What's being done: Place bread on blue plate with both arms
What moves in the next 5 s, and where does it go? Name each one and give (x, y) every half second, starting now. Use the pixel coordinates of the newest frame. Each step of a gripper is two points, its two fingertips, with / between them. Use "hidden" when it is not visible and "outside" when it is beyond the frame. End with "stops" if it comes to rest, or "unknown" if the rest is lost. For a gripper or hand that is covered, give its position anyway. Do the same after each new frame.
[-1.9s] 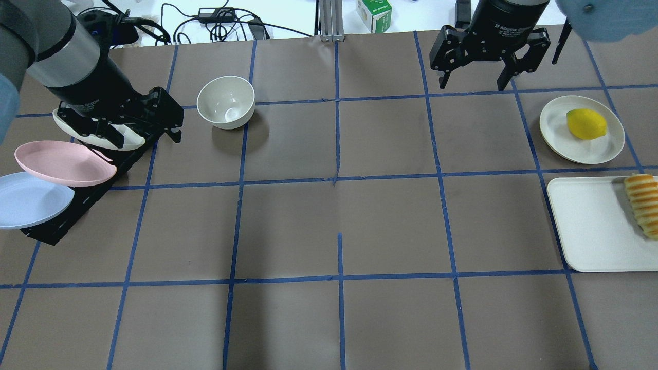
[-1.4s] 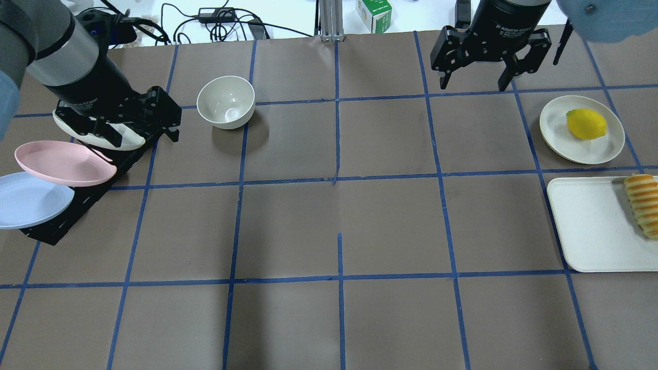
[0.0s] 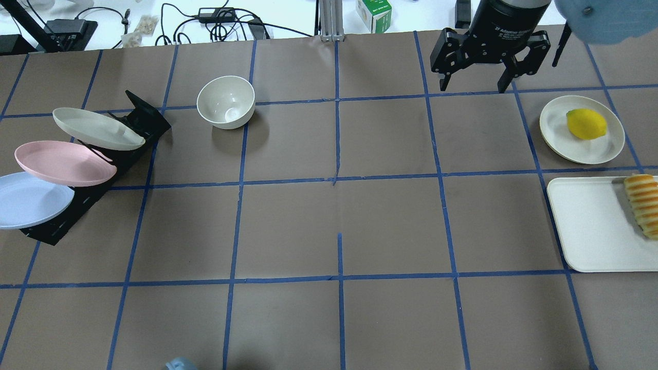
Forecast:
blue plate: (25, 200) (25, 200) (25, 200) (25, 200) (25, 200) (34, 206) (40, 206) (30, 202) (19, 194) (20, 181) (75, 151)
robot's left gripper: outside outside outside outside outside/(6, 186) outside/(2, 196) outside outside outside outside outside

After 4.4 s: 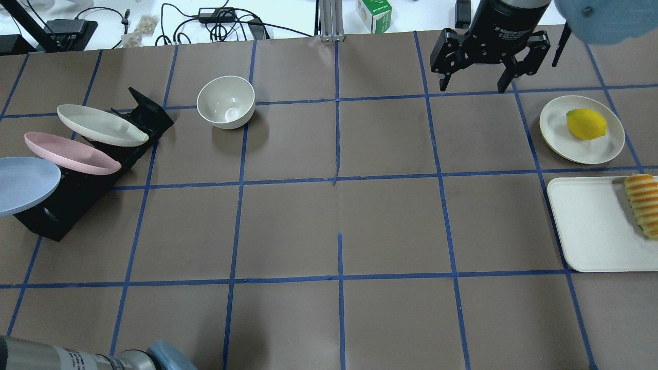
blue plate: (10, 187) (64, 156) (119, 126) (189, 97) (259, 101) (291, 108) (333, 138) (340, 153) (340, 162) (342, 167) (342, 169)
robot's left gripper: outside outside (29, 145)/(29, 145) (142, 108)/(142, 108) (222, 114)/(222, 114) (266, 127)/(266, 127) (296, 148)/(296, 148) (303, 162)/(303, 162) (303, 171)/(303, 171) (304, 174)/(304, 174) (296, 172)/(309, 164)
robot's right gripper: (444, 87)/(498, 89) (444, 87)/(498, 89) (444, 87)/(498, 89) (446, 87)/(500, 89) (465, 86)/(519, 89) (467, 88)/(521, 92) (467, 89)/(522, 93) (472, 99)/(525, 102) (512, 115)/(564, 115) (564, 132)/(613, 132) (599, 150)/(644, 149)

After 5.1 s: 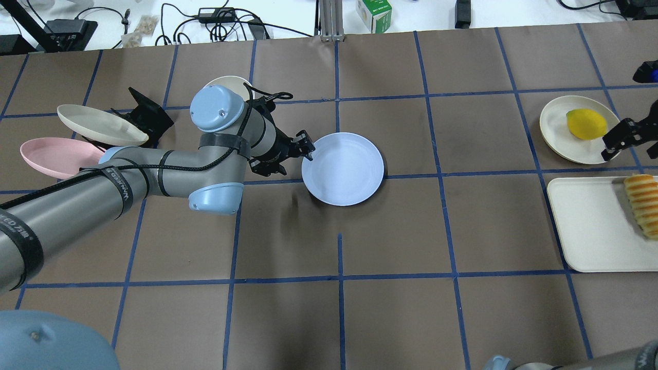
striped bread loaf: (647, 206) (647, 206) (647, 206) (647, 206) (651, 200) (617, 177) (556, 145) (462, 138) (364, 165) (345, 169) (354, 168)
robot's left gripper: (291, 170)/(310, 159) (260, 146)/(293, 129) (178, 128)/(218, 116) (118, 125)/(167, 113) (114, 132)/(166, 121) (118, 129)/(170, 118) (118, 122)/(173, 111) (148, 130)/(202, 127) (144, 137)/(198, 138) (138, 142)/(190, 144) (129, 145)/(182, 146)
robot's right gripper: (606, 154)/(650, 153) (640, 182)/outside (641, 196)/outside (639, 201)/outside (645, 197)/outside (656, 178)/outside (578, 133)/(585, 132) (439, 123)/(443, 123) (362, 148)/(366, 149) (345, 154)/(349, 155) (334, 147)/(358, 151)

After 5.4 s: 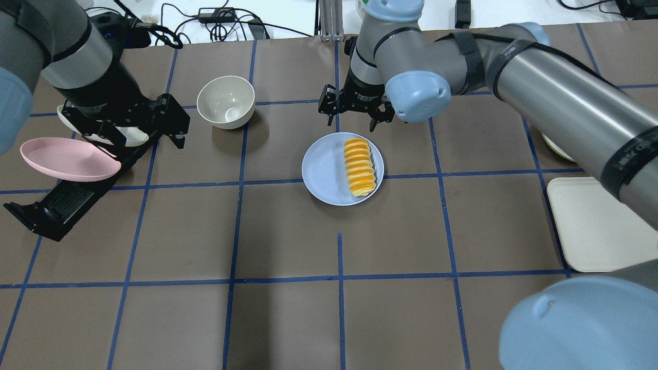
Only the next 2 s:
robot's right gripper: (331, 124)/(370, 130) (385, 84)/(429, 82) (432, 71)/(483, 65) (443, 83)/(494, 80) (453, 100)/(506, 97)

